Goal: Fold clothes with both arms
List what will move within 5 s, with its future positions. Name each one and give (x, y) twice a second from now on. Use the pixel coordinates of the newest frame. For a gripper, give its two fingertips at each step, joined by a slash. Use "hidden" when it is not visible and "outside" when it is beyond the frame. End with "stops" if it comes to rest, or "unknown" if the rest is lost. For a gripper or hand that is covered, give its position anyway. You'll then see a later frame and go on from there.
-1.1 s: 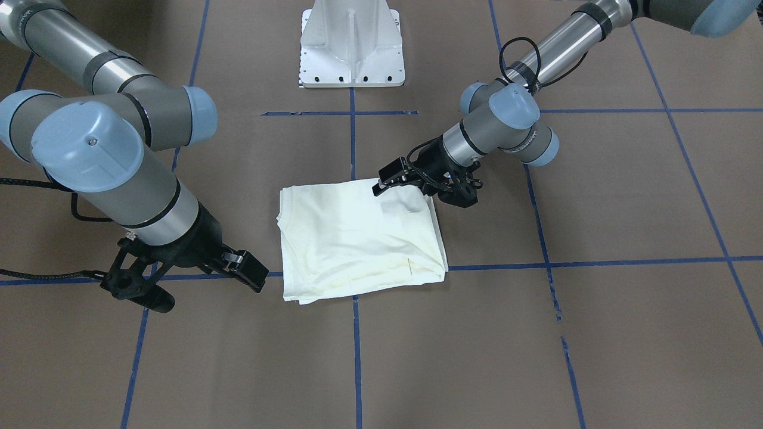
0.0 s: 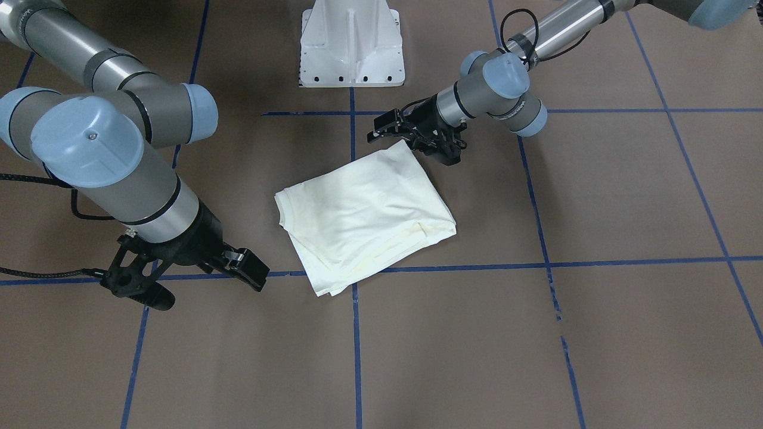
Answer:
robot's left gripper: (396, 152)/(369, 140) (428, 148)/(400, 133) (536, 183)/(497, 170) (713, 212)/(657, 201) outside outside outside outside stops
robot's right gripper: (260, 285)/(215, 269) (255, 283)/(210, 268) (186, 276)/(137, 270) (54, 265)/outside outside outside outside outside outside outside outside

